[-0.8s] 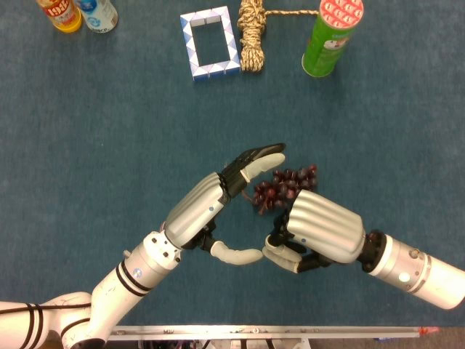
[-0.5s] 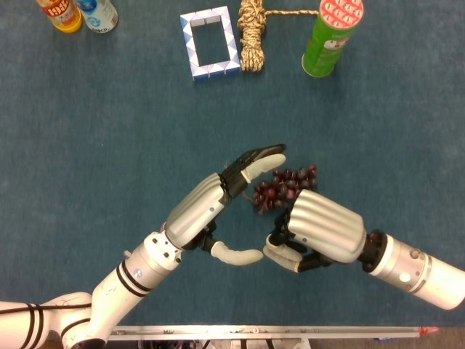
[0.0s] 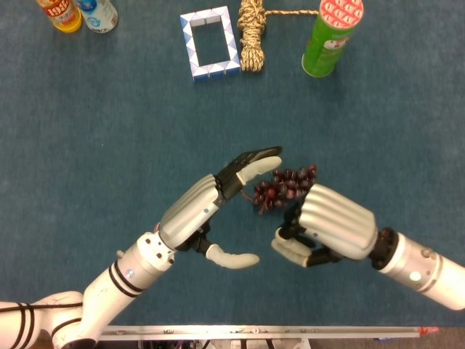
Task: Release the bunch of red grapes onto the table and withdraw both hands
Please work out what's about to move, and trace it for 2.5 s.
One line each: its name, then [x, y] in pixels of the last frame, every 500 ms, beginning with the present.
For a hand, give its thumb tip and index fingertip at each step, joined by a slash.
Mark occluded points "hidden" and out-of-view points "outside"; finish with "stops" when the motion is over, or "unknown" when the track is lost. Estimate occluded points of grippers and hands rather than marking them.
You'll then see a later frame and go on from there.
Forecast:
left robot hand: [257, 259]/[280, 161] [217, 245]/[235, 157] [158, 225]/[166, 142] [93, 211]/[86, 130] [49, 204]/[25, 124] [37, 202]/[8, 123]
right robot hand: [274, 243]/[308, 253] [335, 209]/[368, 226] [417, 177]/[449, 201] outside outside outside

